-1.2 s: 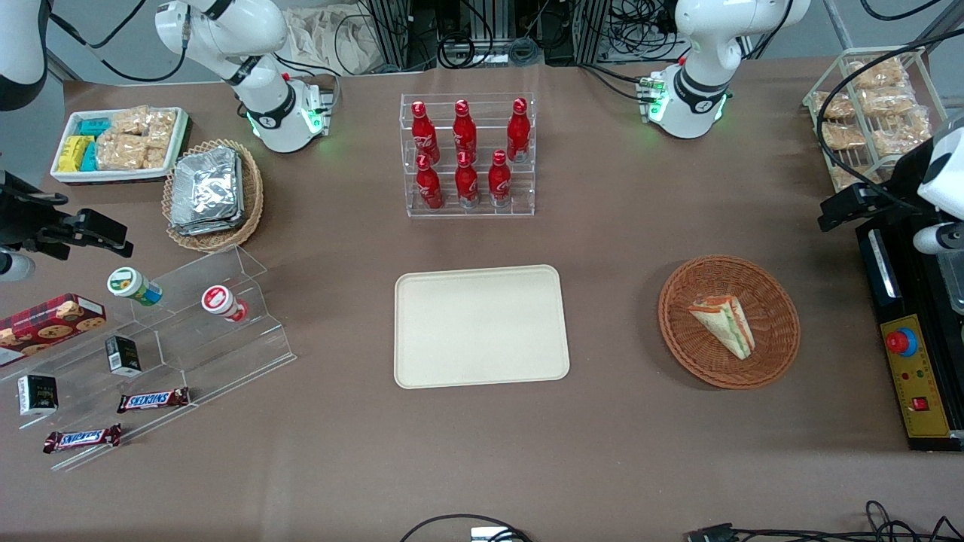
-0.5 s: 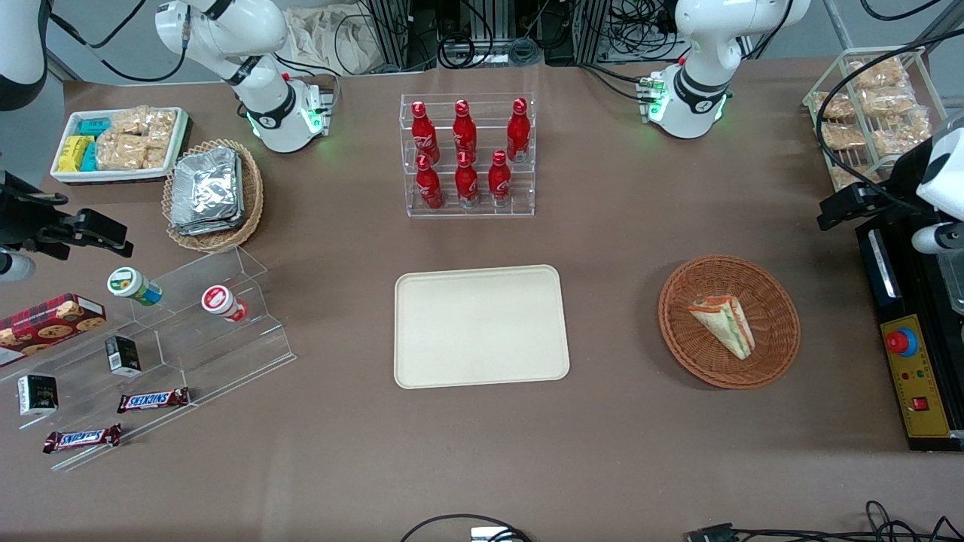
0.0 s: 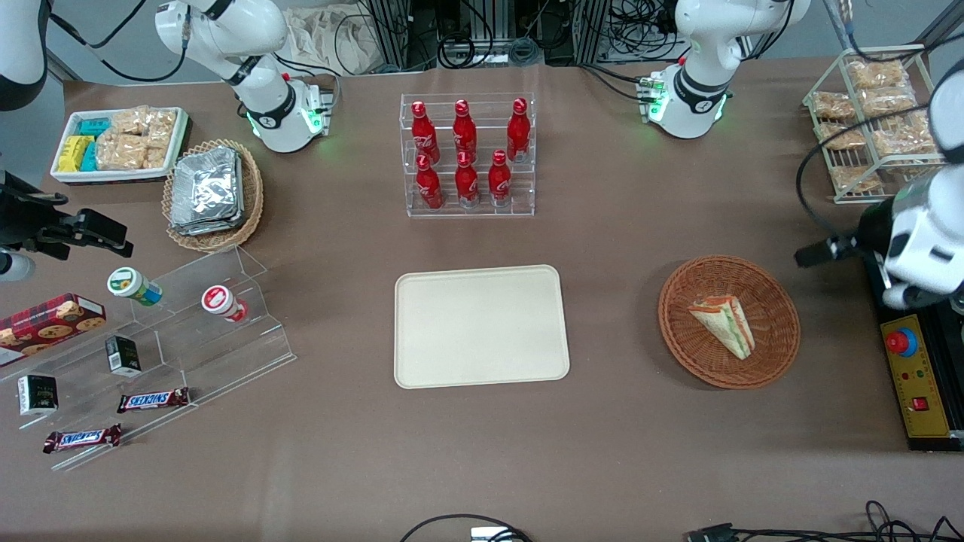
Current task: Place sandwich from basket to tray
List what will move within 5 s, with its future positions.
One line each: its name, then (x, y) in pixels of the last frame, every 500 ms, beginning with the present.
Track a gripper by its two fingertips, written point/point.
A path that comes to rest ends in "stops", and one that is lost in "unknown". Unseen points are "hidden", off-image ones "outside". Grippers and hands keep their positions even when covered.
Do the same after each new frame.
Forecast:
triangular sandwich: (725, 324) (725, 324) (725, 324) (725, 324) (725, 324) (694, 318) (651, 310) (601, 306) (552, 306) (539, 316) (538, 318)
gripper: (800, 260)/(852, 242) (763, 323)/(805, 302) (730, 339)/(765, 317) (718, 333)/(751, 311) (716, 327)/(738, 314) (723, 317)/(733, 312) (663, 305)/(671, 303) (592, 303)/(600, 302) (548, 306)/(555, 306) (535, 312)/(543, 312) (533, 324)/(565, 322)

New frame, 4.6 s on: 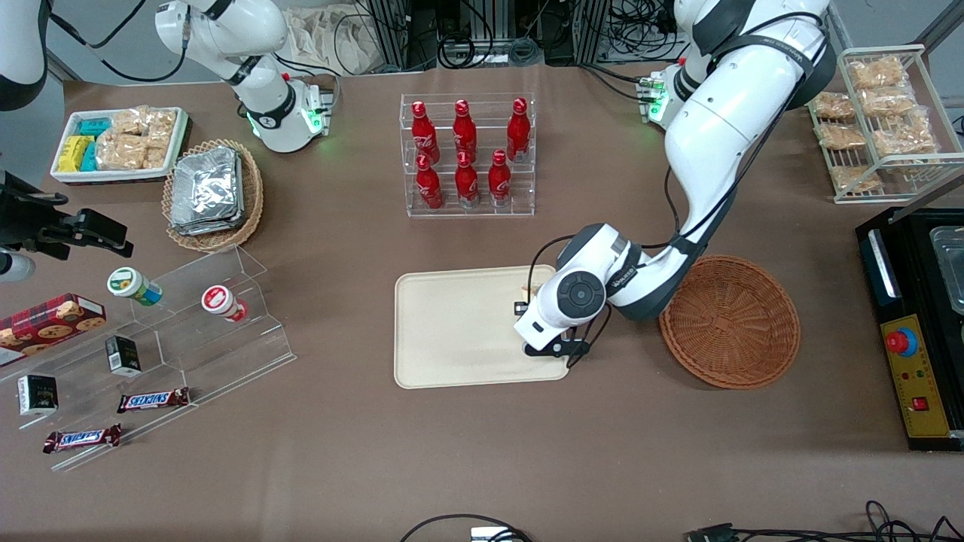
gripper: (535, 312)/(544, 312) (537, 328)/(573, 325) (610, 312)/(658, 302) (752, 262)/(811, 259) (822, 215)/(887, 212) (819, 215)/(882, 212) (815, 211)/(878, 208) (811, 204)/(876, 200) (807, 208)/(870, 205) stops

